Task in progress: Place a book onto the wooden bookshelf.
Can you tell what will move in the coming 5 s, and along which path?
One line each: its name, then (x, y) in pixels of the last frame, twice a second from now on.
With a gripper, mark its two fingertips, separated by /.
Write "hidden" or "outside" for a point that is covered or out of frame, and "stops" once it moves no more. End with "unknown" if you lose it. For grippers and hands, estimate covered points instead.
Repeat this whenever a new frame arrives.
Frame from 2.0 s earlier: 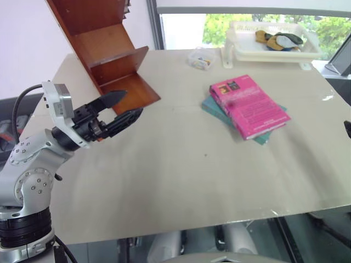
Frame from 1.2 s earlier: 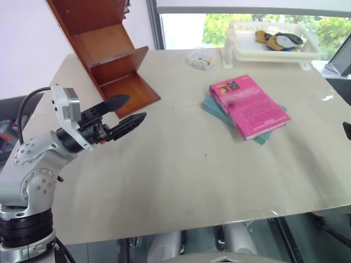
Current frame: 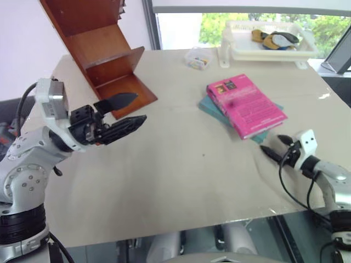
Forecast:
pink book: (245, 105) (240, 104) (231, 104) (227, 102) (224, 109) (223, 111) (222, 111) (220, 111) (204, 114) (188, 118) (183, 119)
teal book: (241, 111) (236, 109) (228, 111) (224, 109) (222, 115) (221, 116) (221, 116) (219, 117) (203, 120) (189, 124) (189, 124)
left gripper: (138, 95)/(147, 116) (129, 124)/(137, 148) (130, 124)/(138, 149) (130, 124)/(138, 148) (130, 123)/(138, 147) (130, 121)/(138, 146) (131, 121)/(139, 145) (129, 120)/(138, 145) (127, 123)/(136, 147) stops
right gripper: (259, 146)/(277, 136) (246, 145)/(262, 134) (223, 157)/(236, 142) (209, 154)/(222, 140) (206, 178)/(212, 157) (234, 179)/(241, 160) (268, 142)/(282, 131) (261, 110)/(276, 105) (238, 116)/(249, 107) (216, 122)/(225, 110) (211, 114)/(222, 100)

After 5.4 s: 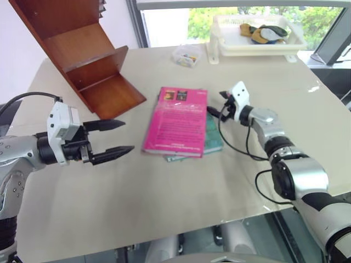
pink book: (178, 121) (175, 122) (175, 122) (175, 122) (180, 122) (181, 119) (187, 85) (198, 31) (172, 6) (143, 29) (132, 38)
teal book: (190, 123) (192, 123) (193, 123) (194, 123) (198, 123) stops
left gripper: (126, 123)/(135, 146) (121, 118)/(129, 133) (116, 112)/(124, 117) (141, 110)/(142, 117) (159, 118)/(153, 127) (167, 123)/(161, 129) (174, 86)/(171, 94) (185, 25)/(184, 39) (156, 2)/(157, 16) (133, 22)/(134, 36) (121, 16)/(125, 50)
right gripper: (206, 107)/(219, 92) (225, 110)/(239, 94) (251, 113)/(268, 95) (269, 170)/(275, 140) (270, 181)/(275, 148) (269, 181)/(275, 148) (292, 161)/(295, 132) (329, 127)/(326, 105) (342, 105)/(334, 85) (335, 86)/(328, 70) (332, 82)/(326, 68)

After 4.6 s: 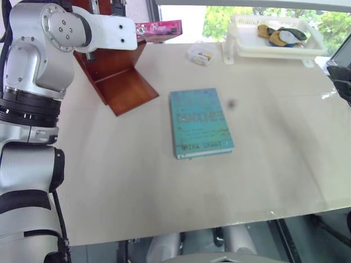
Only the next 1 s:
pink book: (138, 35) (131, 39) (131, 39)
left gripper: (131, 27)/(132, 41) (119, 13)/(123, 53) (78, 5)/(108, 73)
right gripper: (333, 82)/(327, 67) (331, 82)/(326, 68) (335, 92)/(329, 77)

